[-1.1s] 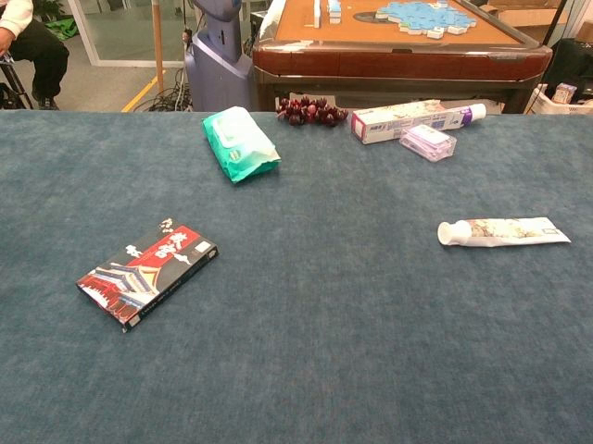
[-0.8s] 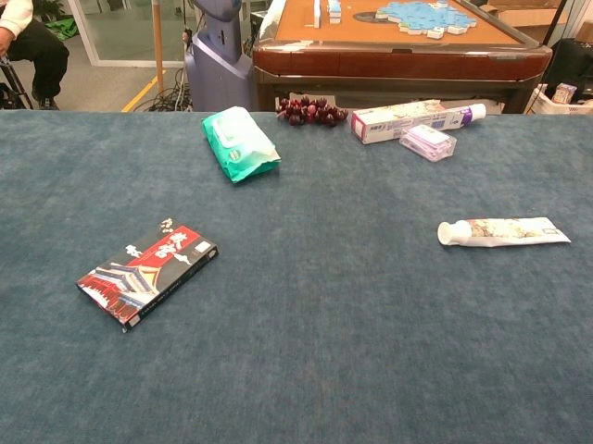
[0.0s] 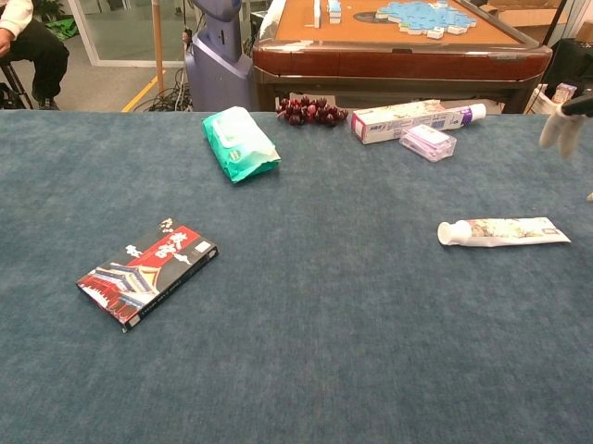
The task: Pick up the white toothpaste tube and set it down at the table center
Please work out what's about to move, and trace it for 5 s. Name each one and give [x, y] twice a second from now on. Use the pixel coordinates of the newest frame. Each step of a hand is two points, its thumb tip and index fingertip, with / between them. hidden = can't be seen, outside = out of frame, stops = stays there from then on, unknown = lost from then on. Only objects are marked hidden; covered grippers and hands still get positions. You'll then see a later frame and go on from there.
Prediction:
white floral toothpaste tube: [503, 232] [503, 232] [503, 232] [504, 232] [506, 232] [507, 230] [495, 221] [484, 223] [474, 230] [451, 226] [416, 219]
right robot hand: [588, 199]/[544, 144] [535, 227]/[495, 182] [492, 246]/[462, 209] [493, 247]/[473, 218] [494, 247]/[478, 220] [487, 242]/[474, 211] [470, 229]/[459, 194] [458, 231]/[446, 192] [449, 241]/[432, 199] [432, 242]/[406, 201] [401, 238]/[368, 201]

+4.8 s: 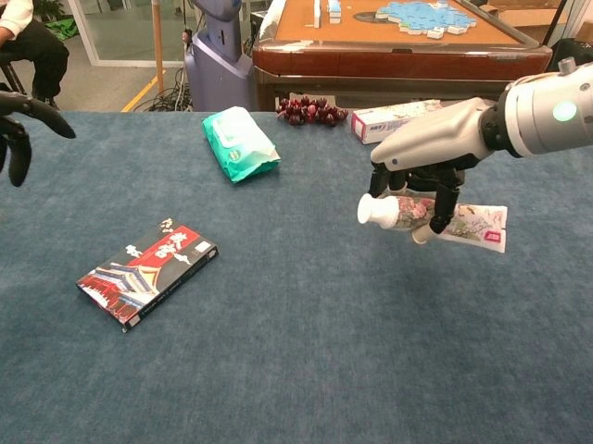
white floral toothpaste tube: [432, 219] [392, 219] [351, 223] [326, 230] [325, 238] [322, 244] [321, 246] [316, 245] [325, 237] [364, 225] [366, 222]
left robot hand: [1, 217]/[73, 136] [80, 233]/[179, 146] [118, 231]/[227, 167] [141, 246]/[254, 204] [145, 246]/[259, 213] [143, 244]/[255, 215] [138, 242]/[249, 213] [130, 242]/[240, 213] [122, 238]/[229, 206] [105, 220]/[210, 179] [100, 216]/[204, 170]
right robot hand: [417, 238]/[385, 200] [378, 240]/[343, 203] [335, 243]/[301, 205] [309, 249]/[277, 210] [307, 253]/[278, 209] [302, 257]/[275, 211] [300, 259]/[274, 212] [302, 260]/[275, 213] [311, 250]/[283, 205] [360, 237]/[325, 207] [362, 214]/[331, 178]

